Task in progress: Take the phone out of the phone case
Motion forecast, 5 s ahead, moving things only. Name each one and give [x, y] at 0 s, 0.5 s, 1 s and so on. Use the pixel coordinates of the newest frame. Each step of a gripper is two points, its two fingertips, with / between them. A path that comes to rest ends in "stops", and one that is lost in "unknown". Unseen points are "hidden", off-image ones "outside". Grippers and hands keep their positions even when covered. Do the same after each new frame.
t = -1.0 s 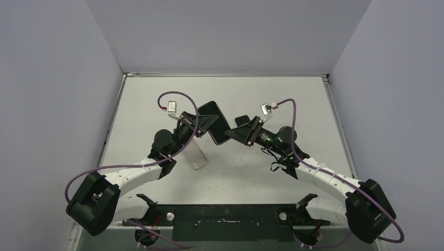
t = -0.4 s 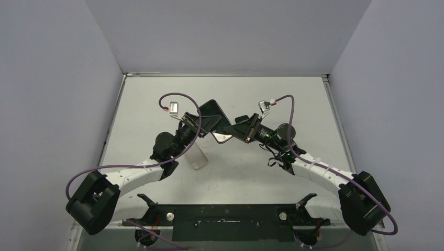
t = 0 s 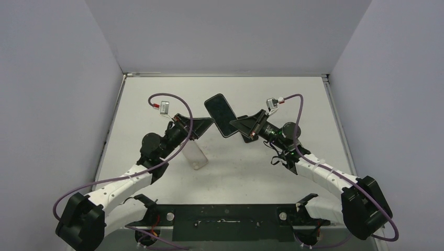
black smartphone: [221, 116] [223, 114] [223, 114] [223, 114] [223, 114] [222, 114] [223, 113] [222, 116] [221, 121] [231, 127] [235, 132]
black phone case: [221, 116] [223, 114] [223, 114] [223, 114] [223, 114] [222, 114] [223, 113] [222, 116] [218, 119] [213, 131] [211, 140]
robot's left gripper: [211, 118]/[214, 118] [217, 127]/[222, 128] [217, 132]/[222, 131] [217, 133]/[221, 133] [219, 133]/[222, 133] [219, 134]/[223, 133] [221, 132]/[224, 131] [220, 125]/[222, 124] [214, 123]/[214, 123] [210, 135]/[210, 134] [209, 147]/[210, 147]
robot's right gripper: [230, 122]/[230, 123] [231, 120]/[231, 121] [231, 120]/[231, 121] [231, 120]/[231, 121] [230, 120]/[230, 121] [230, 120]/[230, 121] [230, 120]/[230, 121] [228, 124]/[229, 124] [227, 130]/[227, 131] [237, 132]/[238, 133] [240, 137]/[241, 138]

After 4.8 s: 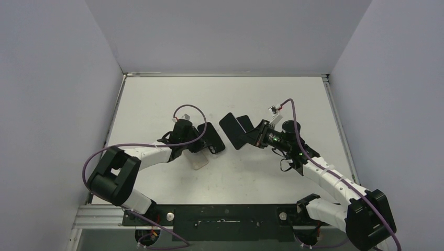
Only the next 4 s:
robot's left gripper: [209, 144]/[210, 143] [208, 151]/[209, 150] [203, 151]/[208, 147] [196, 148]/[208, 139] [175, 141]/[193, 135] [165, 139]/[184, 134] [159, 139]/[180, 135] [136, 138]/[159, 133] [126, 145]/[149, 138]
robot's right gripper: [240, 136]/[241, 137] [240, 139]/[242, 139] [241, 139]/[242, 140] [239, 140]/[241, 140] [235, 139]/[236, 139] [233, 140]/[238, 142] [238, 140]/[249, 143] [264, 122]/[286, 123] [303, 129]/[330, 136]

